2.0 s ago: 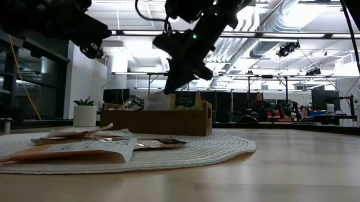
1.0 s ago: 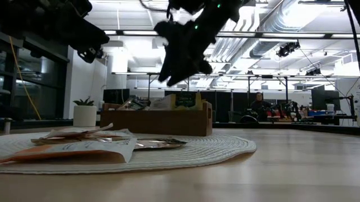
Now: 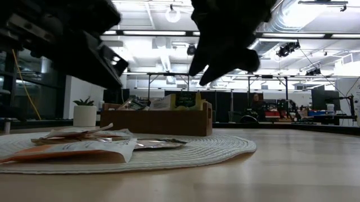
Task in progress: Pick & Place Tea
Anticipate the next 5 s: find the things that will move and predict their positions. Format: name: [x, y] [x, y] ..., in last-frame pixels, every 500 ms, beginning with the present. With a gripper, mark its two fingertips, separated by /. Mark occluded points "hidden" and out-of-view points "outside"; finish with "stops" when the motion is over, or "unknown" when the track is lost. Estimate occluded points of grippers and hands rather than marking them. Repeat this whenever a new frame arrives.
brown foil tea packet: [156, 144] [158, 140] [160, 136] [162, 132] [162, 132] [163, 132] [161, 132] [157, 133] [172, 90] [191, 25] [211, 21]
white and orange tea packet: [78, 132] [80, 132] [82, 131] [83, 131] [84, 131] [84, 131] [84, 131] [71, 132] [66, 132] stops
white and orange tea packet: [72, 151] [80, 152] [88, 152] [95, 152] [97, 152] [97, 152] [97, 152] [67, 150] [57, 150] stops
round white woven placemat: [107, 148] [111, 149] [115, 149] [118, 149] [119, 149] [120, 149] [120, 149] [104, 148] [98, 147] stops
robot's left gripper: [119, 69]/[119, 69] [127, 106]/[127, 106] [117, 137]/[117, 137] [115, 151]/[115, 151] [117, 151]/[117, 151] [117, 151]/[117, 151] [117, 151]/[117, 151] [106, 131]/[106, 131] [117, 59]/[117, 59] [149, 33]/[149, 33] [181, 3]/outside
robot's right gripper: [191, 75]/[200, 84] [189, 73]/[199, 84] [180, 86]/[191, 98] [187, 100]/[204, 122] [174, 105]/[195, 132] [176, 117]/[190, 135] [182, 125]/[183, 125] [180, 122]/[180, 122] [182, 75]/[182, 76] [196, 7]/[196, 7] [220, 9]/[220, 9]

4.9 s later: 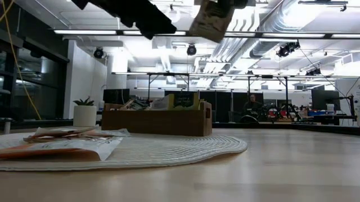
brown foil tea packet: [211, 20] [210, 26] [200, 24] [199, 25] [195, 31] [175, 48] [146, 68] [132, 95] [128, 110] [127, 114] [127, 114]
robot's left gripper: [175, 16]/[170, 7] outside [198, 5]/outside [199, 3]/outside outside [181, 21]/[181, 21] [139, 47]/[139, 47] [131, 77]/[131, 77] [131, 92]/[131, 92] [134, 88]/[132, 86] [112, 67]/[109, 64]
robot's right gripper: [218, 6]/[218, 6] [216, 12]/[216, 12] [207, 10]/[207, 10] [205, 10]/[205, 10] [204, 12]/[204, 12] [210, 16]/[214, 25] [227, 23]/[232, 28] [220, 16]/[227, 23] [220, 12]/[227, 20] [220, 11]/[227, 20] [187, 5]/[196, 19]

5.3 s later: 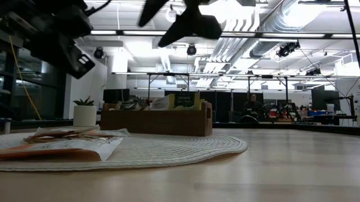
white and orange tea packet: [66, 132] [66, 132] [68, 133] [72, 134] [73, 134] [71, 134] [70, 134] [69, 126] [69, 116] [139, 35] [181, 1]
white and orange tea packet: [57, 150] [57, 150] [65, 150] [79, 151] [81, 151] [82, 151] [82, 151] [80, 151] stops
round white woven placemat: [98, 147] [98, 147] [102, 147] [109, 148] stops
robot's left gripper: [73, 60]/[73, 60] [37, 75]/[37, 75] [40, 126]/[40, 126] [47, 131]/[47, 131] [47, 131]/[47, 131] [47, 130]/[47, 130] [47, 130]/[47, 130] [40, 124]/[40, 124] [44, 91]/[44, 91] [72, 55]/[72, 55] [103, 25]/[103, 25]
robot's right gripper: [141, 27]/[159, 46] [87, 60]/[113, 84] [86, 73]/[114, 96] [74, 97]/[104, 121] [67, 111]/[98, 135] [79, 117]/[99, 133] [86, 125]/[89, 127] [87, 127]/[87, 127] [93, 102]/[93, 102] [158, 24]/[158, 24] outside

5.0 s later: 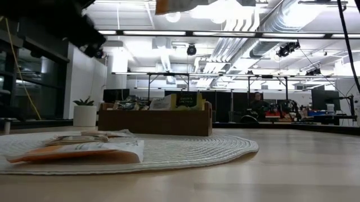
white and orange tea packet: [181, 1] [195, 27] [177, 23] [170, 28] [168, 27] [162, 31] [147, 28] [133, 6] [128, 0] stops
robot's left gripper: [103, 25]/[103, 25] [136, 6]/outside [156, 18]/[151, 5] [161, 21]/[157, 8] [161, 19]/[158, 11] [159, 23]/[159, 23] [153, 14]/[153, 14] outside outside stops
robot's right gripper: outside [208, 16]/[208, 16] [188, 17]/[188, 17] [182, 20]/[182, 20] [179, 19]/[179, 19] [179, 16]/[179, 16] outside outside outside outside outside

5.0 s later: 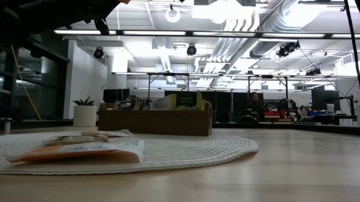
white and orange tea packet: [127, 0] [134, 7] [141, 13] [147, 24] [151, 53] [154, 81] [155, 91] [156, 95] [157, 100] [157, 104] [161, 109]
robot's right gripper: outside outside outside [159, 14]/[159, 14] [154, 52]/[154, 52] [157, 73]/[157, 73] [157, 84]/[157, 84] [163, 89]/[163, 89] [162, 89]/[162, 89] [159, 91]/[159, 91] [161, 99]/[161, 99]

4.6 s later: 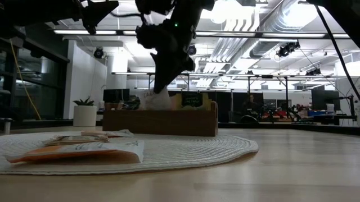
white and orange tea packet: [157, 105] [162, 109] stops
white and orange tea packet: [78, 152] [78, 152] [78, 152] [78, 152] [78, 152] [78, 152] [80, 152] [83, 153] [91, 151] [96, 150] [97, 149]
round white woven placemat: [110, 149] [110, 149] [110, 149] [110, 149] [110, 149] [110, 149] [111, 149] [112, 149] [115, 148] [118, 148] [119, 149]
robot's left gripper: outside outside [119, 6]/outside [98, 22]/[89, 11] [47, 25]/[47, 25] [44, 36]/[44, 36] [40, 95]/[40, 95] [44, 127]/[44, 127] [34, 177]/[34, 177] [40, 176]/[40, 176] [39, 177]/[38, 177]
robot's right gripper: [158, 93]/[158, 94] [164, 100]/[164, 100] [164, 72]/[170, 75] [159, 39]/[166, 47] [155, 20]/[167, 32] [139, 48]/[157, 60] [164, 59]/[180, 70] [141, 112]/[167, 130] [161, 135]/[185, 144] [118, 120]/[158, 146] [122, 122]/[151, 142]

